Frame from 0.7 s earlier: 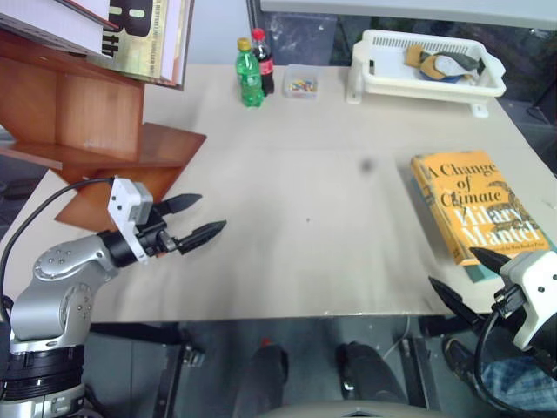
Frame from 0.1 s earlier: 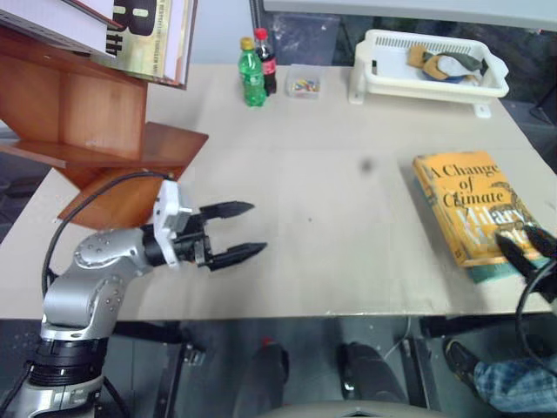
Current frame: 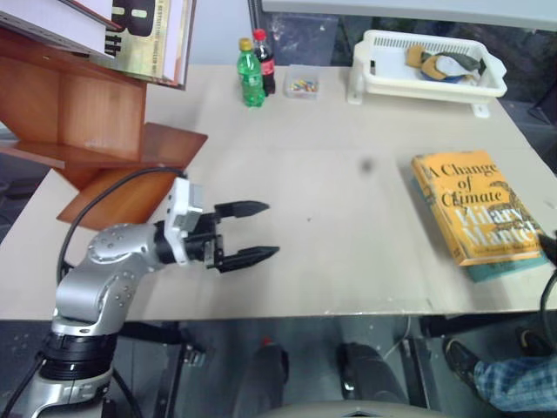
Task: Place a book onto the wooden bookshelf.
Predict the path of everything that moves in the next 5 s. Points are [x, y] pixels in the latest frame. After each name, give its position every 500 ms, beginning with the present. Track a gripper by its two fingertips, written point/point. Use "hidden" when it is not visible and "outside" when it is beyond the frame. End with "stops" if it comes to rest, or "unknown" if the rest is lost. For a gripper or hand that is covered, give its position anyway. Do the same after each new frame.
orange hardcover book: [477, 206] [466, 203] [456, 200] [440, 198] [414, 197] [375, 198] [352, 203] [354, 203] [360, 204] [360, 202] [337, 179]
teal hardcover book: [483, 219] [474, 216] [464, 213] [450, 211] [425, 210] [390, 211] [370, 217] [371, 217] [376, 218] stops
left gripper: [269, 206]/[279, 249] [285, 209]/[293, 255] [300, 211]/[307, 261] [310, 213]/[316, 265] [306, 212]/[314, 262] [285, 205]/[302, 243] [272, 198]/[290, 214] [299, 201]/[302, 206] [326, 194]/[315, 211] [333, 196]/[324, 209] [305, 185]/[299, 193]
right gripper: [538, 235]/[555, 233] [520, 228]/[532, 226] [503, 222]/[506, 218] [482, 212]/[480, 208] [453, 202]/[452, 196] [417, 201]/[417, 196] [402, 222]/[411, 206] [411, 275]/[443, 233] [392, 279]/[428, 236] [392, 277]/[430, 234] [380, 265]/[416, 222]

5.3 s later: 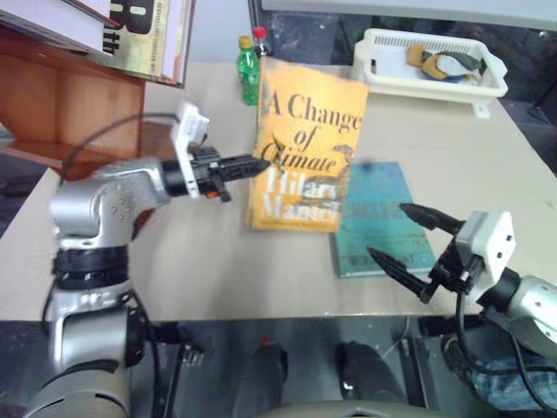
orange hardcover book: [305, 147] [245, 71] [144, 130] [105, 120] [85, 125] [78, 143] stops
left gripper: [270, 163]/[264, 171] [170, 85]/[165, 99] [77, 114]/[63, 138] [45, 107]/[38, 124] [23, 100]/[32, 133] outside outside [211, 205]/[212, 207] [185, 166]/[189, 169] [170, 152]/[180, 156] [209, 178]/[228, 187]
right gripper: [366, 248]/[399, 206] [348, 238]/[369, 195] [333, 232]/[348, 190] [333, 236]/[347, 193] [337, 239]/[354, 198] [336, 237]/[352, 196] [335, 234]/[349, 192] [342, 237]/[358, 194] [345, 237]/[364, 194] [344, 231]/[368, 191] [347, 227]/[372, 188]

